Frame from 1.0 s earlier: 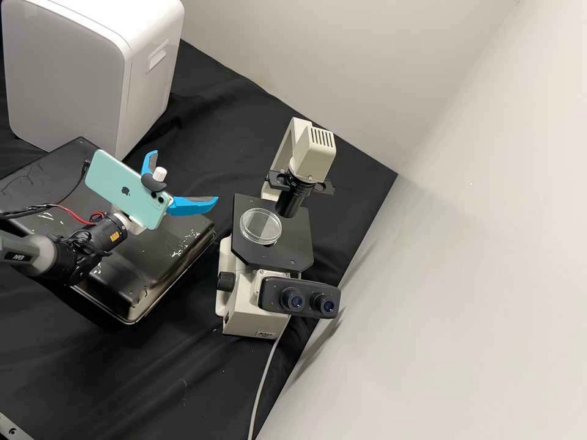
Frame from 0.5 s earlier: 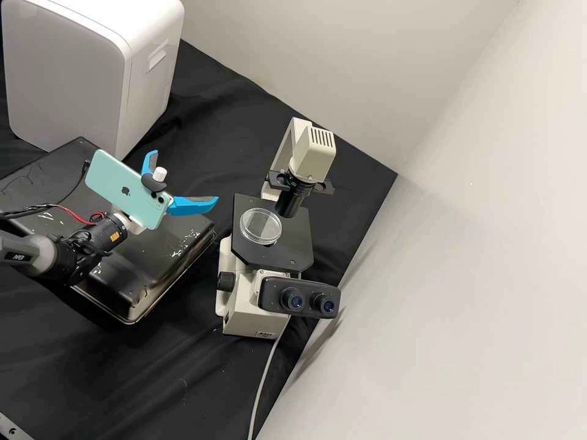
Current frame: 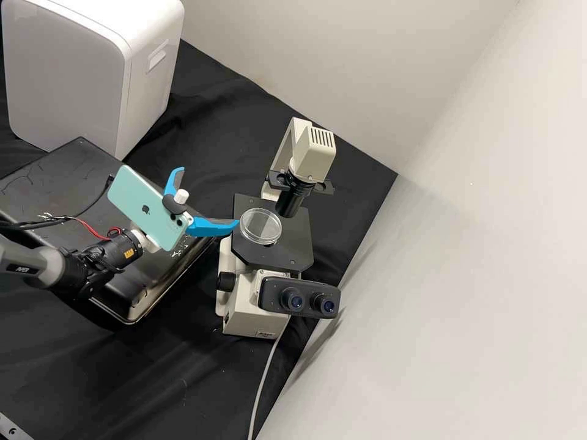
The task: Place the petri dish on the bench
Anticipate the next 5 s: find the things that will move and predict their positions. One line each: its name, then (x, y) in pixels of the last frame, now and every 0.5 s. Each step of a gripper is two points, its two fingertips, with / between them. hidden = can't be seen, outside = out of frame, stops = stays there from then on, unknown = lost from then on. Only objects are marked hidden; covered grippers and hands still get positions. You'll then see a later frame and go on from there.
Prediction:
clear petri dish: (260, 225) (260, 225) (260, 225) (261, 225) (261, 225) (262, 226) (264, 226) (267, 226) (263, 226) (238, 219) (201, 208)
blue robot gripper: (183, 168)/(239, 221) (208, 183)/(259, 239) (223, 185)/(271, 241) (234, 188)/(282, 243) (246, 191)/(293, 244) (253, 193)/(299, 244) (258, 194)/(299, 241) (263, 195)/(298, 237) (261, 195)/(294, 236) (234, 189)/(269, 228) (195, 178)/(234, 215)

